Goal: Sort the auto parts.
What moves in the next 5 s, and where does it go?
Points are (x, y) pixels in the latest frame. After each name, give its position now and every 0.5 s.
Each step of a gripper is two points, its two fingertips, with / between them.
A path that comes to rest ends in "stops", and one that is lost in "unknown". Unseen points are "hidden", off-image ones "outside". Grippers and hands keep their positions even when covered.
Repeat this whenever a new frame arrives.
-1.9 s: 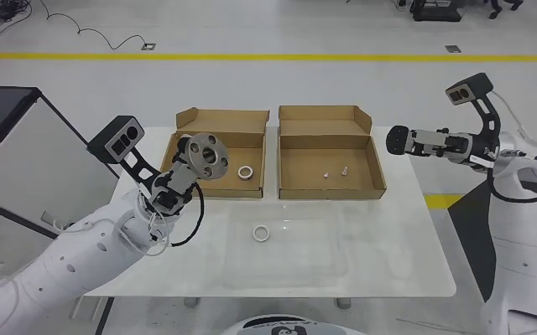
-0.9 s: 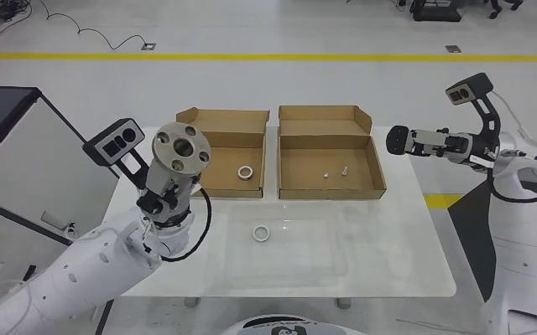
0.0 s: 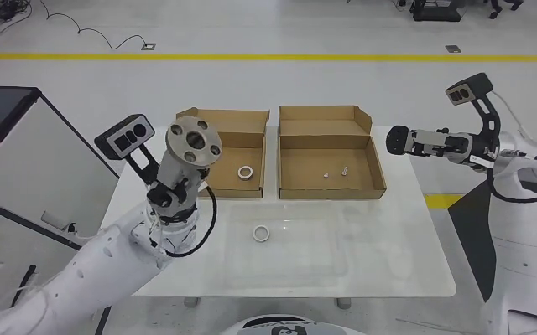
metal flange with bolt holes: (194, 142) (200, 151) (189, 152) (215, 163) (195, 155) (191, 153) (209, 152) (276, 138) (259, 103) (244, 102) (236, 111)
robot's left gripper: (198, 134)/(184, 147) (199, 140)/(185, 154) (191, 139)/(174, 153) (218, 155)/(206, 169) (197, 144)/(181, 158) (197, 144)/(181, 158) (200, 144)/(185, 157) (275, 138)/(274, 144) (256, 96)/(259, 97) (234, 107)/(240, 106) (227, 113)/(234, 112)

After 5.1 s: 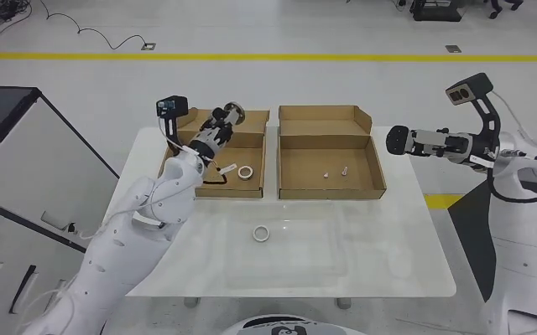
metal flange with bolt holes: (234, 113) (229, 132) (227, 151) hidden hidden hidden hidden hidden (216, 168) stops
robot's left gripper: (228, 115)/(235, 113) (224, 132)/(231, 132) (225, 149)/(232, 148) (218, 160)/(225, 159) (214, 165)/(221, 164) (200, 165)/(230, 159) (193, 159)/(239, 152) (194, 160)/(241, 155) (209, 172)/(256, 185) (240, 188)/(285, 215) (241, 189)/(286, 215)

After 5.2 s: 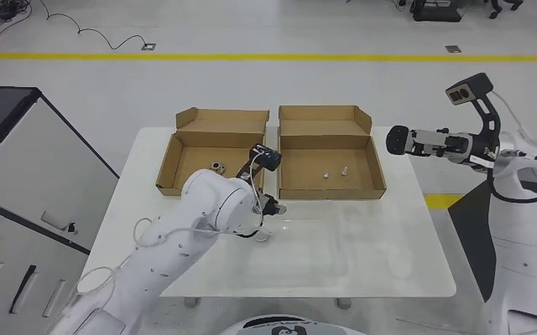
robot's left gripper: (242, 187)/(286, 213) (242, 178)/(281, 213) (238, 195)/(271, 237) (250, 208)/(278, 248) (255, 220)/(272, 244) (260, 231)/(263, 236) (257, 226)/(268, 241) (256, 227)/(269, 245) (259, 230)/(273, 255) (255, 224)/(268, 244) (253, 224)/(268, 246)

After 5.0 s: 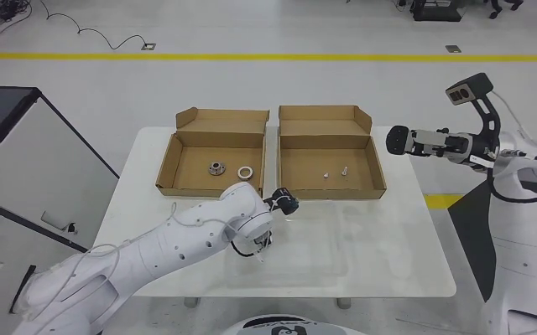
robot's left gripper: (253, 224)/(268, 246) (259, 231)/(271, 254) (259, 236)/(267, 253) (261, 236)/(269, 252) (261, 234)/(267, 252) (261, 235)/(261, 253) (268, 239)/(267, 256) stops

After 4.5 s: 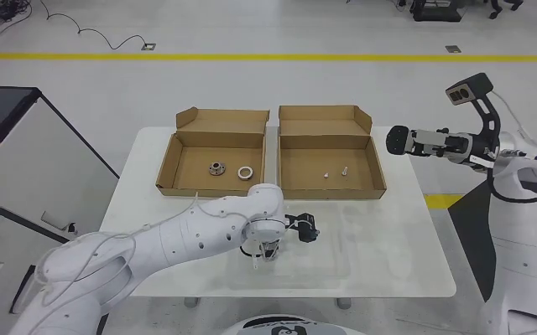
silver metal ring: (270, 253) (270, 251) (273, 244) (274, 233) (273, 222) (274, 207) (262, 203) (245, 216) (196, 225) (138, 196) (138, 178)
robot's left gripper: (268, 239)/(269, 255) (268, 240)/(268, 253) (272, 240)/(272, 240) (269, 223)/(269, 223) (268, 223)/(268, 223) (275, 198)/(275, 199) (270, 194)/(269, 195) (268, 202)/(267, 203) (225, 216)/(224, 217) (153, 176)/(151, 177) (168, 162)/(167, 162)

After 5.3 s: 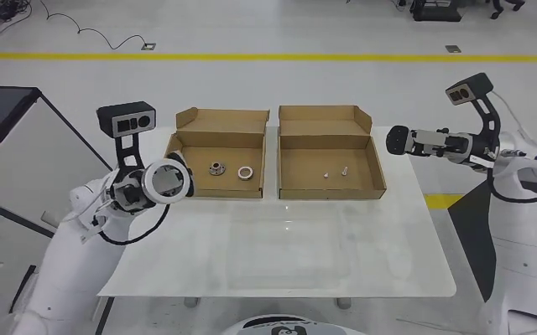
silver metal ring: (166, 181) (108, 185) (128, 192) (165, 195) (127, 187) (119, 185) (126, 181) (221, 169) (267, 142) (267, 130) (252, 131)
robot's left gripper: (189, 174)/(188, 175) (97, 167)/(95, 168) (171, 188)/(170, 188) (191, 187)/(189, 188) (145, 178)/(144, 179) (145, 178)/(144, 179) (145, 178)/(144, 179) (245, 164)/(244, 164) (280, 136)/(280, 136) (278, 132)/(278, 132) (250, 134)/(250, 134)

